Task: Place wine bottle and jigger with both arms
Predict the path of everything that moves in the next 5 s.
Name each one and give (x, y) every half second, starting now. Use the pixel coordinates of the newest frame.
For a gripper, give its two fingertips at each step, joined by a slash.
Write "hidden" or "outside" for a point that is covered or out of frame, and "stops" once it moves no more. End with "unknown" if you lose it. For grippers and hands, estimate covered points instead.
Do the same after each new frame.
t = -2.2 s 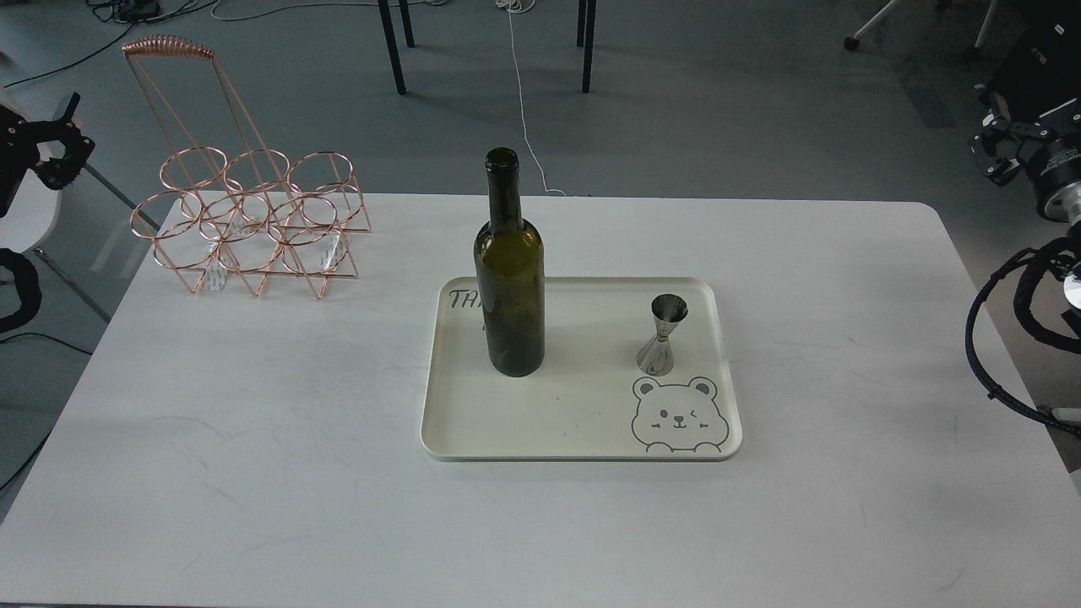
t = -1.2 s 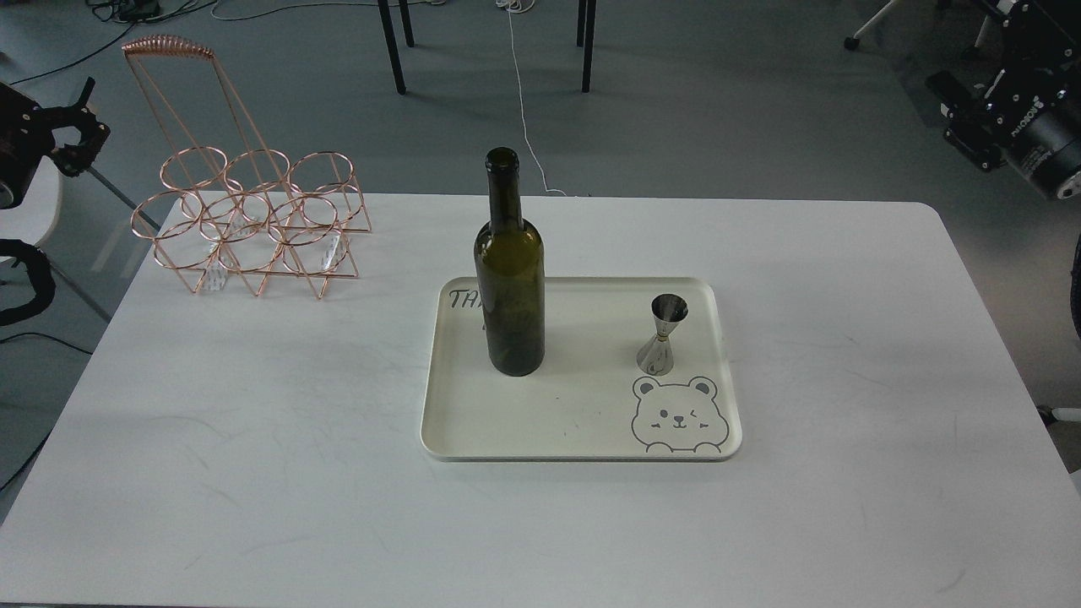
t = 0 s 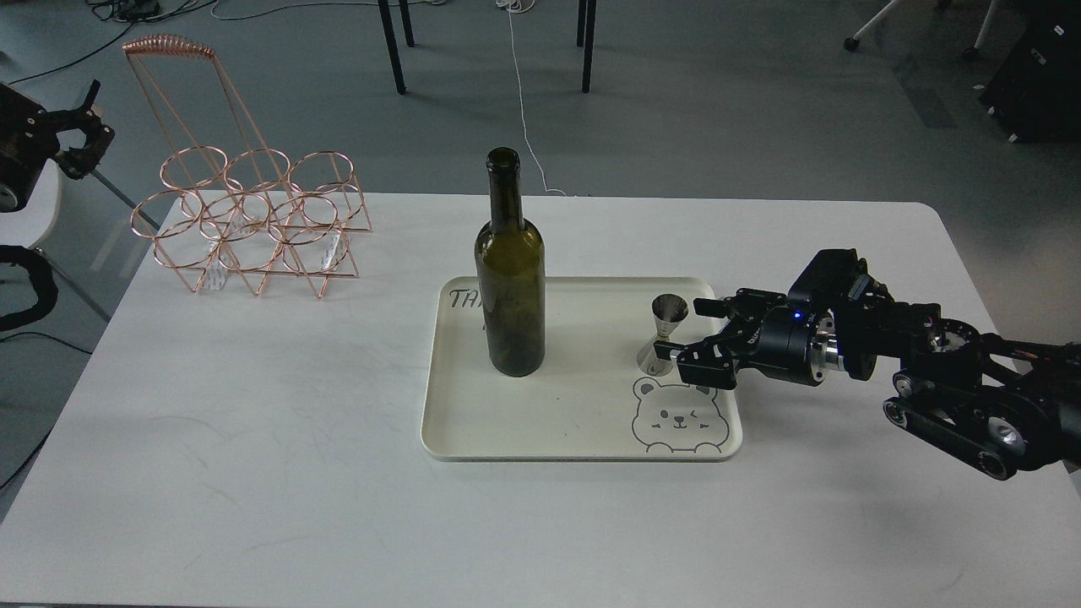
steel double-cone jigger: (662, 334) (659, 339) (660, 334) (705, 295) (806, 272) (860, 317) (852, 325) (845, 333) stops
robot's left gripper: outside/(85, 78) outside/(84, 80) outside/(83, 80) outside/(70, 77) outside/(65, 73) outside/(76, 64) outside/(76, 65) outside/(73, 66) outside/(68, 57) outside/(13, 35) outside/(30, 65)
robot's right gripper: (658, 350)/(694, 312) (632, 350)/(653, 326) (639, 346)/(642, 342) (669, 272)/(672, 268) (805, 247)/(810, 244) (838, 289)/(846, 285) (822, 299)/(835, 294) (818, 306)/(840, 297) (817, 329)/(855, 314) (871, 316)/(925, 298) (948, 158)/(997, 171)

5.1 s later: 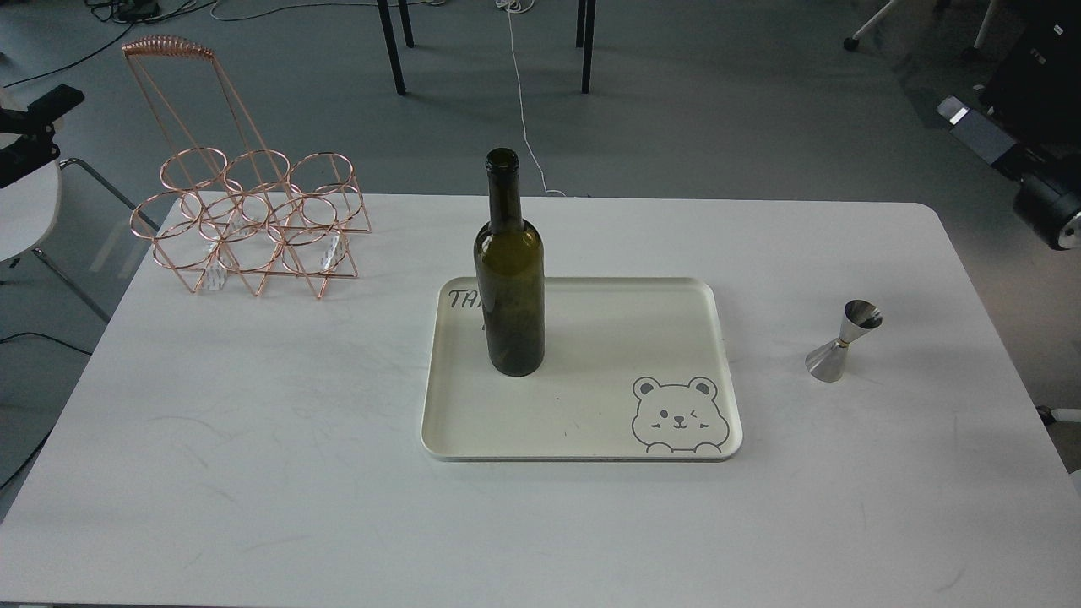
dark green wine bottle: (510, 275) (510, 275) (510, 275) (510, 275) (509, 274) (473, 202) (352, 136) (268, 101) (267, 134) (285, 169) (287, 180)
robot's left gripper: outside/(61, 80) (337, 170)/(289, 171) (487, 247)/(436, 200) (530, 197)/(488, 166) (531, 181)/(512, 169) (481, 102)/(472, 96) outside outside (243, 6)/(229, 3) (273, 62)/(252, 57) (290, 71)/(231, 60)
robot's right gripper: (942, 115)/(985, 138) (959, 29)/(955, 90) (985, 16)/(970, 83) stops

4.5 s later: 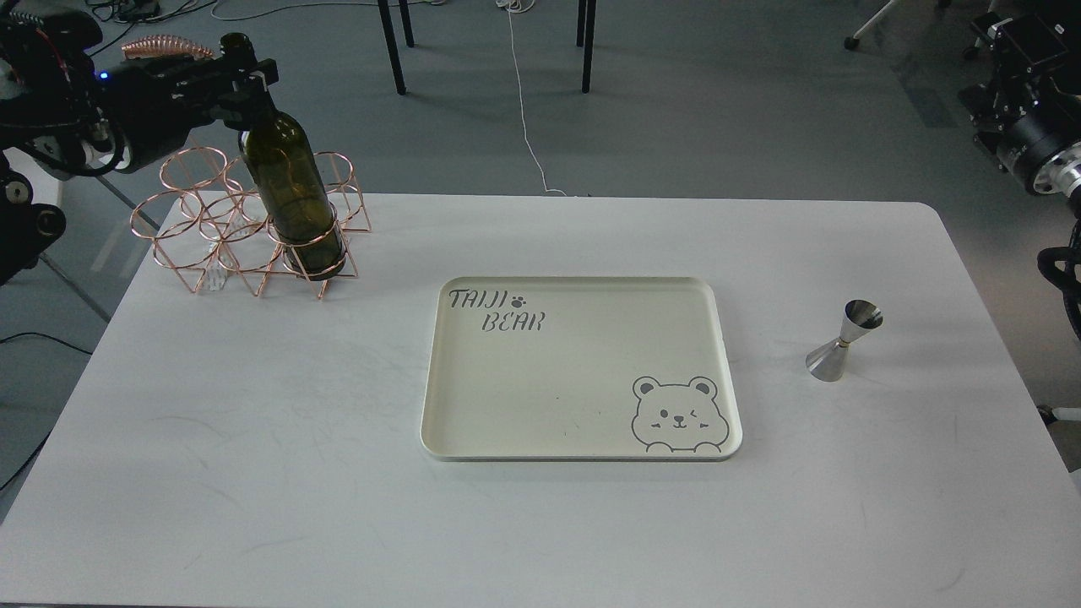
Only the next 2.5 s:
robot's left gripper: (276, 64)/(252, 58) (290, 70)/(228, 59) outside/(101, 8) outside/(53, 53) outside/(81, 111) (43, 82)/(128, 135)
robot's right gripper: (981, 20)/(966, 86) (980, 17)/(965, 83) outside/(994, 59) outside/(1036, 51) outside/(1023, 93) (1068, 73)/(984, 128)

